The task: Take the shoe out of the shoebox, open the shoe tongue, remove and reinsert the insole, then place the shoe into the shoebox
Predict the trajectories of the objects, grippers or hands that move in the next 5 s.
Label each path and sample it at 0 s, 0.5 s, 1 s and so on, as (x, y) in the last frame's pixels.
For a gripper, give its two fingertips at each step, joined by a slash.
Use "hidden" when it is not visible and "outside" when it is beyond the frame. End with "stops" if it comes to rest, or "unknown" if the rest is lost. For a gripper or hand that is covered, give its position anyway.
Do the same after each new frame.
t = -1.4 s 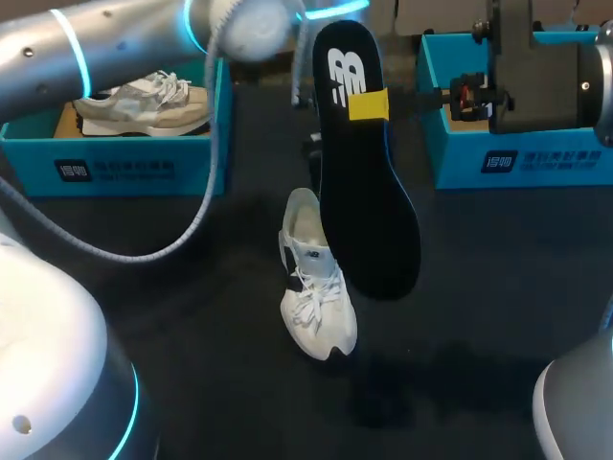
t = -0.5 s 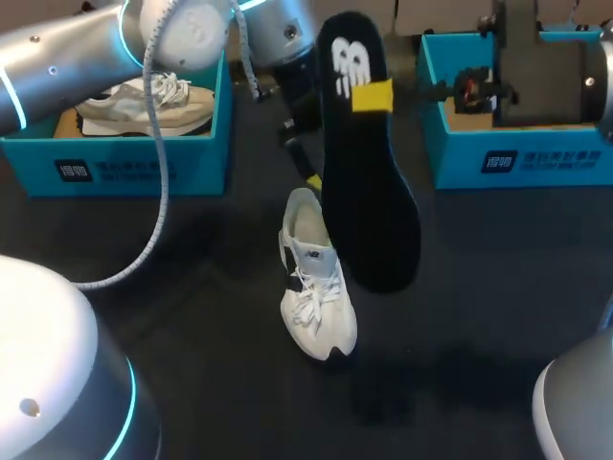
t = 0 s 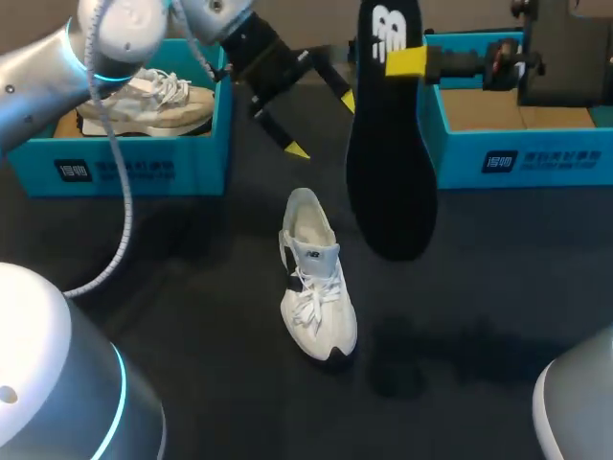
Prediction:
black and blue insole: (391, 131) (400, 127) (409, 123) (419, 119) (422, 120) (425, 109) (391, 99) (370, 105) (353, 111) (352, 114) (347, 111)
robot's left gripper: (352, 117)/(310, 155) (339, 88)/(305, 135) (306, 86)/(285, 139) (299, 74)/(288, 129) (294, 78)/(293, 131) (295, 86)/(297, 137) (325, 98)/(322, 146) (345, 93)/(338, 139) (355, 87)/(348, 134) (348, 103)/(345, 124) (348, 111)/(348, 114)
robot's right gripper: (387, 65)/(387, 66) (428, 71)/(428, 72) (433, 72)/(432, 73) (426, 56)/(425, 57) (434, 58)/(433, 59) (425, 55)/(425, 56) (386, 49)/(386, 50) (358, 51)/(358, 53) (351, 62)/(351, 64) (351, 65)/(351, 66) (348, 64)/(348, 72)

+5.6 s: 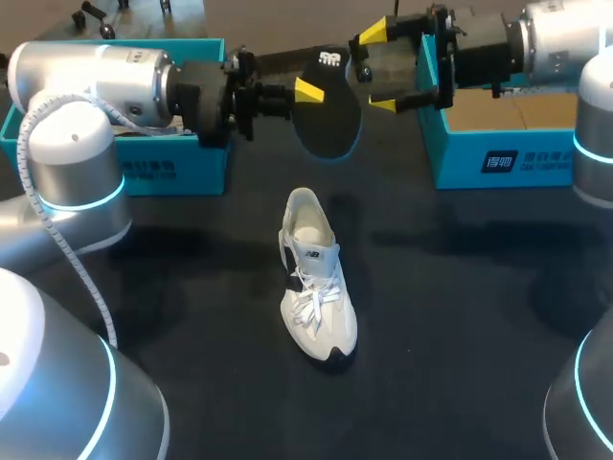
black and blue insole: (327, 103) (310, 96) (301, 103) (303, 103) (304, 103) (298, 108) (291, 123) (283, 115) (287, 105) (291, 102) (295, 105)
robot's left gripper: (322, 99)/(322, 103) (306, 89)/(306, 93) (297, 97)/(297, 101) (299, 98)/(299, 101) (299, 97)/(299, 101) (293, 103)/(293, 106) (285, 109)/(284, 114) (278, 108)/(277, 112) (280, 102)/(279, 106) (288, 93)/(287, 98) (291, 101)/(290, 106)
robot's right gripper: (360, 44)/(369, 97) (372, 64)/(379, 111) (385, 83)/(389, 127) (400, 85)/(403, 129) (400, 86)/(403, 130) (413, 98)/(414, 141) stops

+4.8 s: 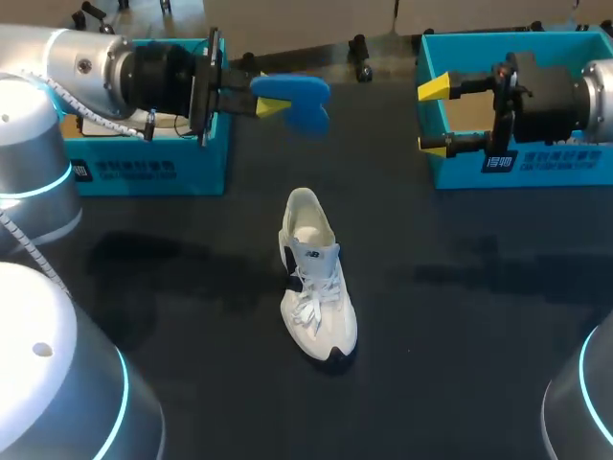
black and blue insole: (296, 102) (294, 110) (296, 105) (298, 107) (299, 107) (300, 104) (300, 108) (301, 124) (304, 137) (309, 142) (313, 145)
robot's left gripper: (289, 97)/(288, 102) (292, 104)/(291, 108) (292, 98)/(292, 102) (292, 99)/(291, 104) (296, 99)/(295, 102) (295, 89)/(295, 90) (295, 87)/(294, 86) (297, 103)/(297, 100) (297, 109)/(297, 106) (303, 114)/(303, 111) (308, 118)/(308, 115)
robot's right gripper: (418, 98)/(418, 142) (418, 98)/(418, 142) (418, 98)/(418, 142) (418, 98)/(418, 142) (418, 98)/(418, 142) (418, 98)/(418, 142) (418, 98)/(418, 142) (418, 98)/(418, 142) (411, 98)/(417, 140) (380, 75)/(400, 119) (353, 61)/(385, 106)

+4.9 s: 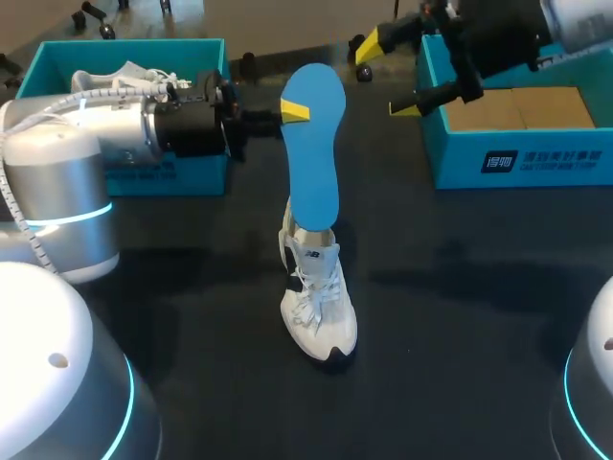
robot's right gripper: (358, 62)/(388, 107) (337, 54)/(379, 96) (333, 58)/(382, 94) (312, 65)/(372, 94) (289, 72)/(354, 90) (278, 76)/(345, 85) (269, 76)/(337, 80) (266, 75)/(335, 79) (267, 74)/(336, 78) (295, 76)/(365, 82) (322, 84)/(388, 95)

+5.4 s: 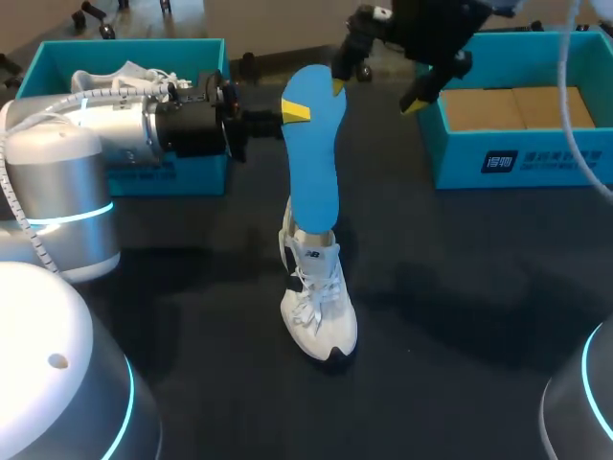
black and blue insole: (314, 146) (314, 146) (314, 146) (314, 146) (314, 145) (313, 138) (306, 121) (299, 104) (295, 94) (290, 96) (288, 106)
robot's left gripper: (309, 118)/(309, 115) (309, 118)/(309, 115) (309, 118)/(309, 115) (309, 118)/(309, 115) (309, 118)/(309, 115) (308, 112)/(307, 109) (300, 108)/(299, 108) (292, 102)/(291, 103) (290, 101)/(290, 104) (286, 103)/(285, 106) (282, 108)/(282, 112)
robot's right gripper: (337, 93)/(398, 108) (354, 108)/(407, 129) (366, 117)/(405, 143) (368, 120)/(392, 150) (371, 125)/(387, 158) stops

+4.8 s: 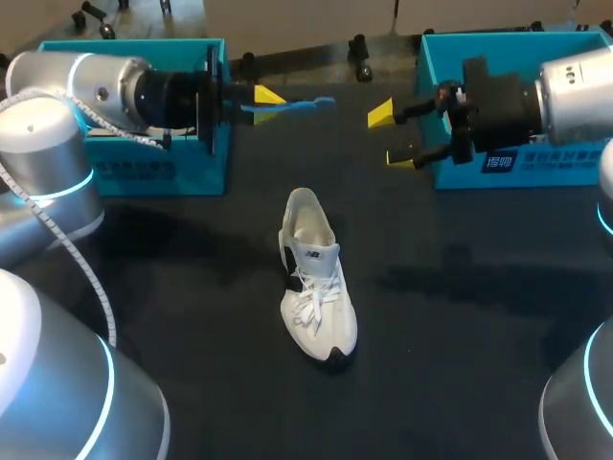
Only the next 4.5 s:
black and blue insole: (287, 105) (289, 108) (291, 111) (302, 114) (315, 117) (327, 114) (333, 109) (336, 108) (341, 101) (347, 90)
robot's left gripper: (282, 105)/(282, 109) (283, 109)/(283, 113) (285, 111)/(285, 113) (294, 121)/(294, 123) (311, 123)/(311, 125) (323, 118)/(323, 120) (328, 113)/(328, 115) (330, 112)/(330, 114) (315, 96)/(314, 122) (277, 85)/(272, 123)
robot's right gripper: (369, 124)/(386, 157) (369, 124)/(386, 157) (369, 123)/(386, 156) (357, 116)/(374, 149) (340, 113)/(356, 143) (334, 120)/(342, 135) (330, 125)/(337, 137) (331, 130)/(332, 132) (337, 125)/(338, 126) (347, 120)/(348, 120)

